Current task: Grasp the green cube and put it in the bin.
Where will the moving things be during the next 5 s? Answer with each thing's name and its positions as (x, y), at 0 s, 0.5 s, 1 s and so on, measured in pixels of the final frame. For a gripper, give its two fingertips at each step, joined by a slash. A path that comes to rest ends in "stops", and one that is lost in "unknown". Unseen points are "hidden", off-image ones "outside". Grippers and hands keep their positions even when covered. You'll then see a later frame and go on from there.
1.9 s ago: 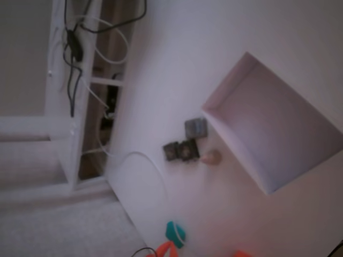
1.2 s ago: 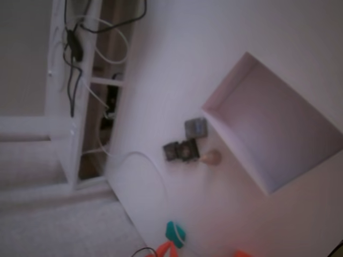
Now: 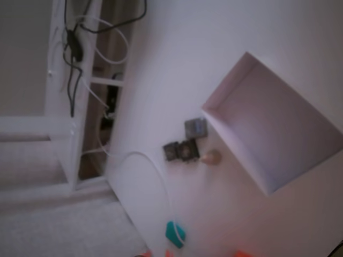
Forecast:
green cube: (175, 234) (175, 234) (175, 234) (175, 234) (175, 234) (175, 234) (173, 233) (172, 231) (167, 230) hidden hidden
orange gripper: (150, 251)/(168, 249) outside (132, 237)/(158, 249) (140, 229)/(164, 242) (145, 220)/(169, 234) (158, 226)/(179, 239) (163, 226)/(181, 236) (163, 225)/(181, 233) (161, 224)/(177, 231) (163, 223)/(175, 230) (156, 232)/(167, 236)

